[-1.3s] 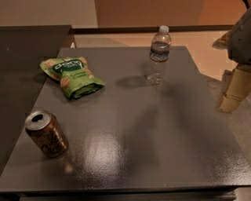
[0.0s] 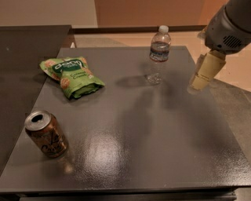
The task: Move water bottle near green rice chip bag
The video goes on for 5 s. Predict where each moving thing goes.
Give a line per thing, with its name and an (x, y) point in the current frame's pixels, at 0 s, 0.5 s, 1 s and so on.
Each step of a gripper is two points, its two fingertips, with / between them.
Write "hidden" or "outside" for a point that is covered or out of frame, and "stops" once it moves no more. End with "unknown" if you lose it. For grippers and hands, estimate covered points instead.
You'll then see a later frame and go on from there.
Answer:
clear water bottle: (159, 56) (159, 56) (159, 56) (159, 56) (159, 56) (159, 56) (158, 53) (150, 47) (134, 44) (120, 50) (111, 56)
robot gripper: (192, 93)/(191, 81) (181, 73)/(180, 65) (173, 64)/(171, 57) (167, 61)/(165, 52) (162, 59)/(161, 49) (158, 56)/(157, 47) (155, 53)/(155, 44) (148, 46)/(147, 37) (132, 45)/(132, 35) (117, 50)/(117, 41) (109, 57)/(109, 47)

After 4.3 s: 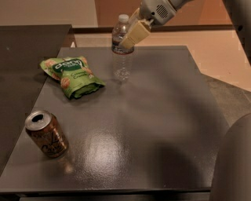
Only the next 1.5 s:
clear water bottle: (123, 48) (114, 54) (109, 59) (107, 62)
robot gripper: (120, 48)/(120, 39) (112, 55)/(111, 45) (106, 60)/(105, 50) (104, 63)/(104, 53)

